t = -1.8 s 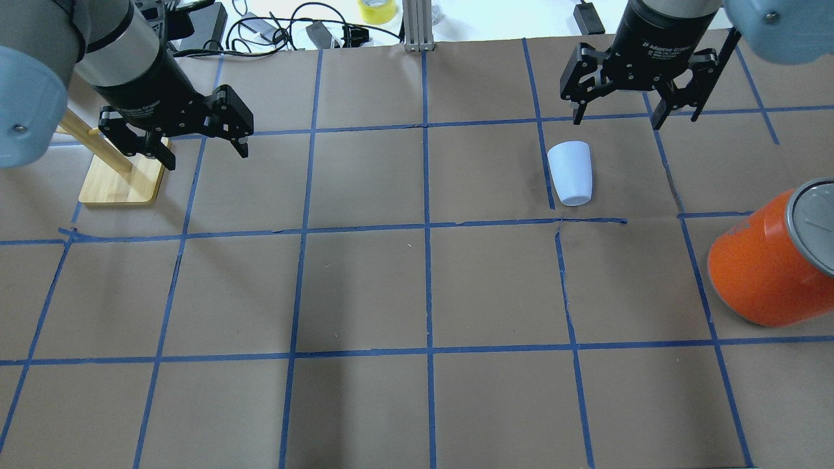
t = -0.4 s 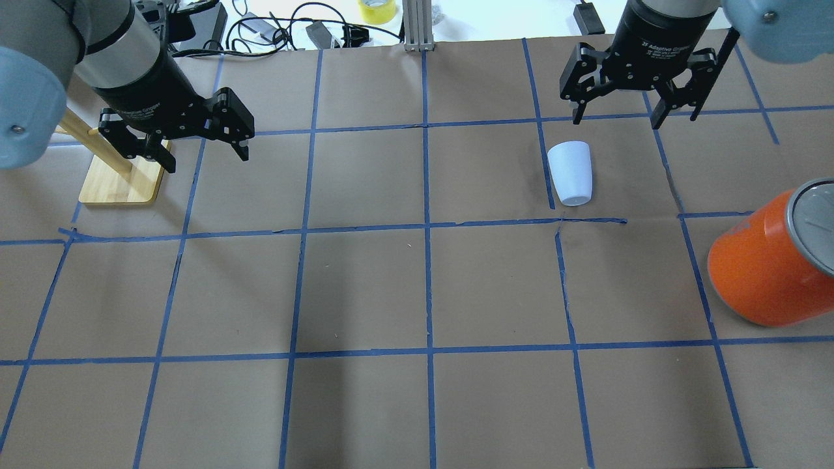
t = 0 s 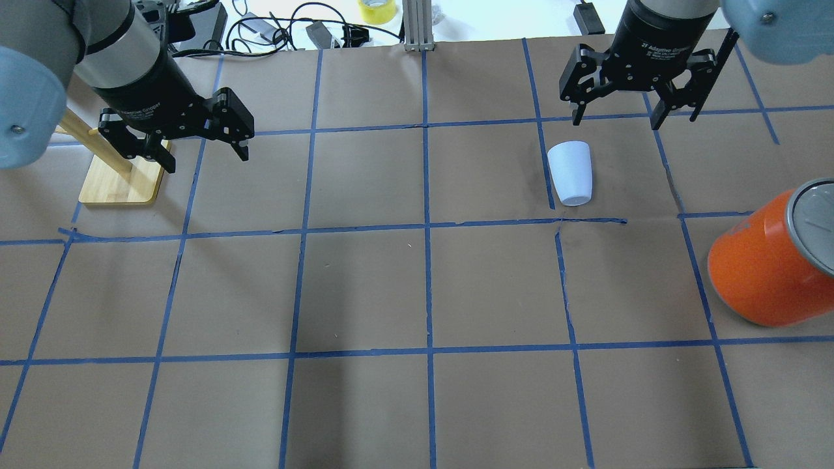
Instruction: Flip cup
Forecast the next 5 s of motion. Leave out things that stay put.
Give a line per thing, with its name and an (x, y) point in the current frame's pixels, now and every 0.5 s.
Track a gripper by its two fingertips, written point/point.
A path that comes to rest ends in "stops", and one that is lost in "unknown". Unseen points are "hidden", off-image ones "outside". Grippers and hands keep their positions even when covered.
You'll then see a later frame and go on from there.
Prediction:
pale blue plastic cup: (571, 173) (571, 173) (571, 173) (571, 173) (571, 173) (571, 173) (571, 173) (572, 171) (574, 166) (576, 161) (542, 165)
robot's right gripper: (579, 120)/(650, 124) (579, 120)/(650, 124) (584, 98)/(651, 102) (576, 106)/(634, 109) (558, 154)/(608, 156) (554, 170)/(601, 171) (552, 170)/(598, 171) (550, 169)/(595, 169) (554, 173)/(587, 173) (565, 162)/(583, 162) (551, 156)/(566, 152)

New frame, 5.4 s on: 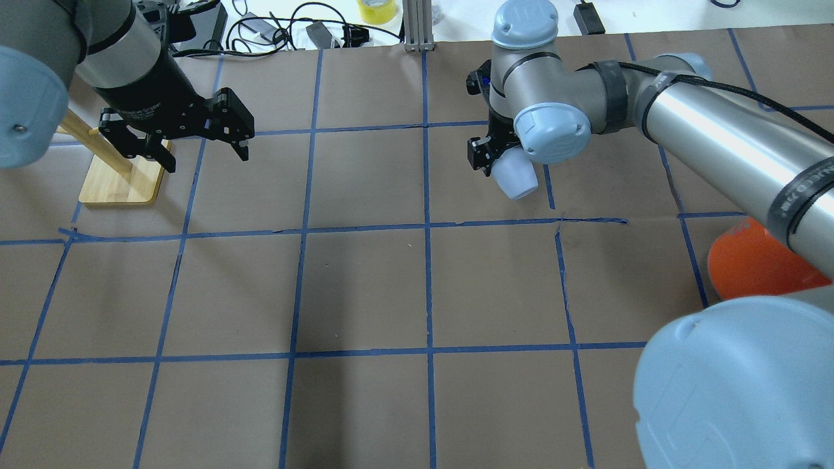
pale blue plastic cup: (511, 169) (479, 174) (448, 180) hidden hidden hidden hidden hidden (401, 207) stops
robot's right gripper: (502, 169)/(514, 164) (468, 177)/(477, 169) (446, 189)/(450, 177) (414, 202)/(415, 190) (401, 214)/(401, 202) (399, 219)/(399, 207) (400, 230)/(400, 202) (394, 215)/(396, 171) (409, 166)/(419, 114) (466, 124)/(498, 73) (532, 111)/(586, 74)

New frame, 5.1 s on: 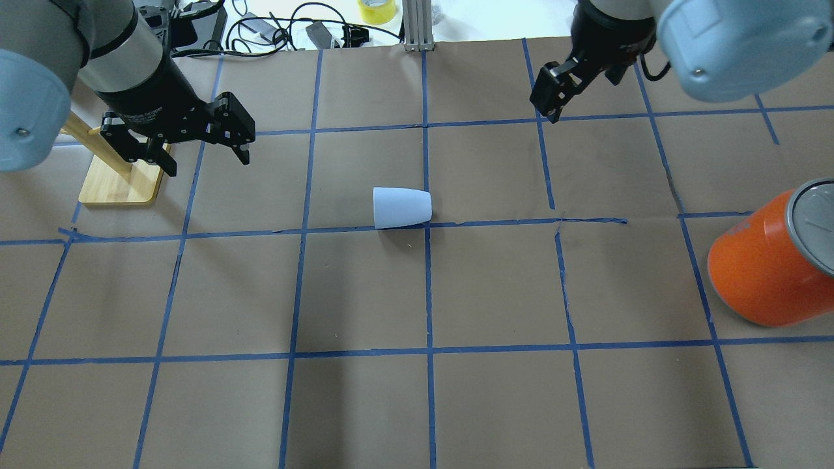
pale blue plastic cup: (401, 207) (401, 207) (401, 207) (401, 207) (401, 207) (401, 207) (401, 207) (401, 207) (401, 207) (395, 205) (381, 198)
robot's left gripper: (178, 171)/(244, 159) (197, 174)/(259, 162) (273, 171)/(322, 151) (309, 173)/(345, 149) (339, 184)/(368, 160) (356, 193)/(381, 171) (361, 197)/(384, 176) (372, 204)/(393, 182) (378, 210)/(396, 189) (388, 207)/(394, 200) (389, 195)/(391, 192)
robot's right gripper: (552, 116)/(609, 82) (566, 120)/(631, 101) (558, 114)/(625, 104) (567, 110)/(635, 106) (570, 113)/(639, 108) (580, 113)/(649, 106) (592, 110)/(662, 99) (581, 109)/(650, 101) stops

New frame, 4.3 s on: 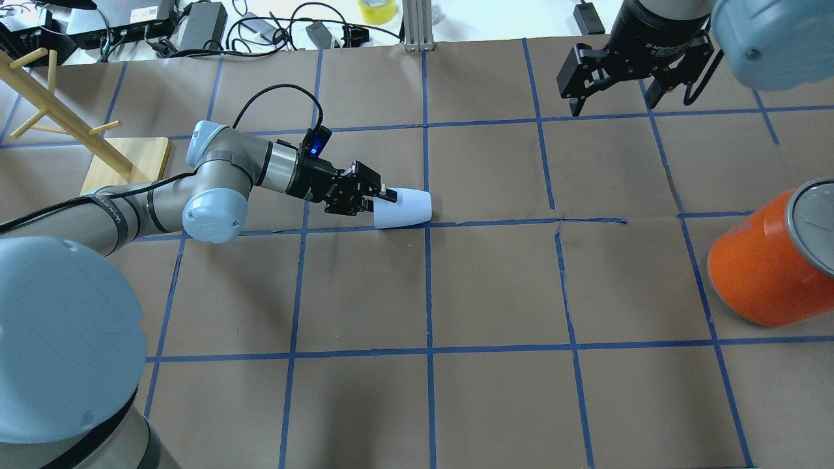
pale blue plastic cup: (401, 207) (387, 201) (372, 194) (327, 183) (274, 170) (235, 159) (237, 156) (242, 160) stops
robot's left gripper: (383, 210)/(396, 195) (388, 203)/(392, 199) (381, 182)/(383, 181) (331, 186)/(333, 185) (276, 167)/(279, 167) (252, 154)/(254, 154) (253, 151)/(255, 151) (256, 157)/(259, 156) (245, 153)/(271, 152) (220, 120)/(269, 119) (184, 121)/(246, 122)

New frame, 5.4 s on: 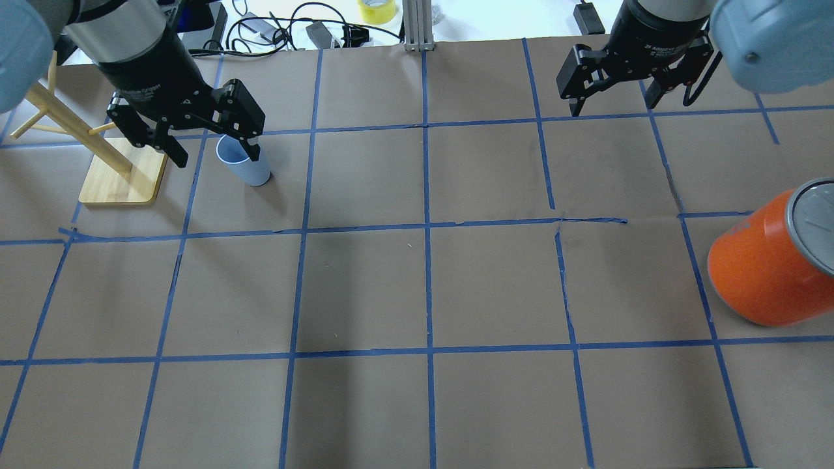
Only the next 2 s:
robot's left gripper: (188, 163)/(254, 156) (199, 179)/(265, 169) (197, 162)/(262, 153) (189, 159)/(255, 152) (189, 154)/(255, 146)

